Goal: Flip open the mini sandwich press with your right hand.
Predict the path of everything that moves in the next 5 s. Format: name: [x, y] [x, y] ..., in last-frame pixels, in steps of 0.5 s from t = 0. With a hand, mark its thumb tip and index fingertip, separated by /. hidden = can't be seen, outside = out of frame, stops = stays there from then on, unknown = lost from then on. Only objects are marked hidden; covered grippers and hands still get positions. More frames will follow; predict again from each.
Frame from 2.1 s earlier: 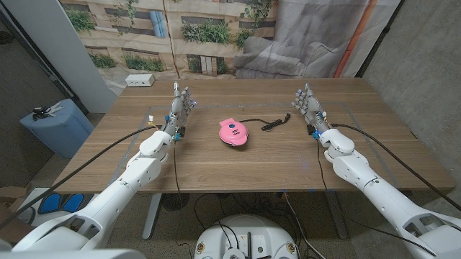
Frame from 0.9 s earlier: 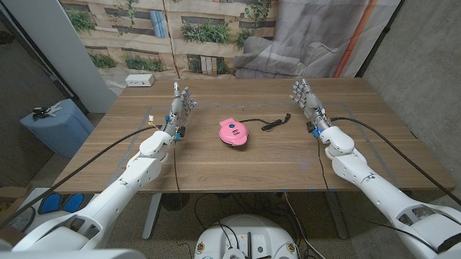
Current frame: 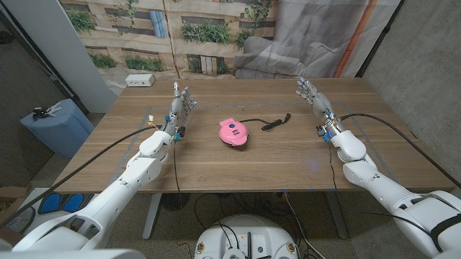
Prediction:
right robot hand: [302, 81]/[300, 78] [296, 85]/[297, 82] [290, 97]/[290, 86] [283, 108]/[282, 90] [277, 120]/[275, 95] [273, 131]/[270, 102] [269, 140]/[265, 107] [264, 149]/[258, 114] [258, 155]/[250, 120] [252, 159]/[244, 124] [248, 159]/[240, 126]

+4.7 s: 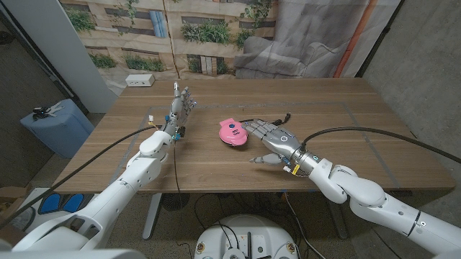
right robot hand: [250, 160]/[242, 126] [247, 158]/[238, 125] [246, 155]/[236, 125] [244, 153]/[233, 124] [242, 151]/[230, 122] [240, 149]/[229, 121] [238, 148]/[227, 121] [238, 146]/[227, 119] [238, 144]/[228, 116] [238, 141]/[228, 112] [237, 137]/[227, 108]

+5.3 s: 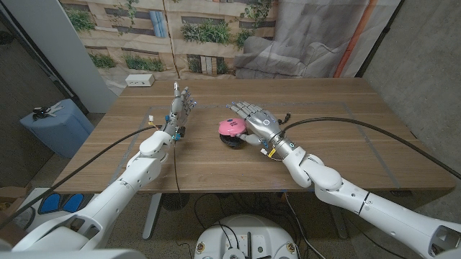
right robot hand: [236, 135]/[226, 106] [235, 132]/[225, 102] [234, 129]/[224, 98] [233, 126]/[223, 94] [232, 122]/[223, 91] [233, 118]/[223, 88] [232, 115]/[223, 87] [231, 113]/[222, 87] [229, 110]/[220, 86] [227, 108]/[219, 86] [225, 105]/[216, 84]

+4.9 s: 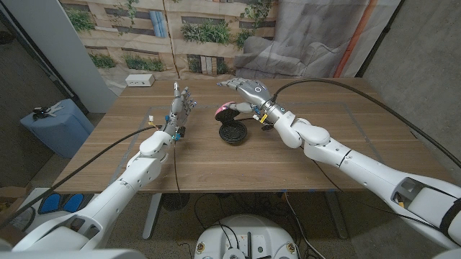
right robot hand: [225, 106]/[217, 84] [223, 103]/[214, 82] [221, 101]/[212, 80] [219, 100]/[211, 79] [218, 98]/[209, 77] [216, 96]/[208, 76] [215, 95]/[207, 75] [216, 93]/[209, 73] [218, 89]/[214, 69] [223, 86]/[222, 66] [232, 84]/[233, 66]

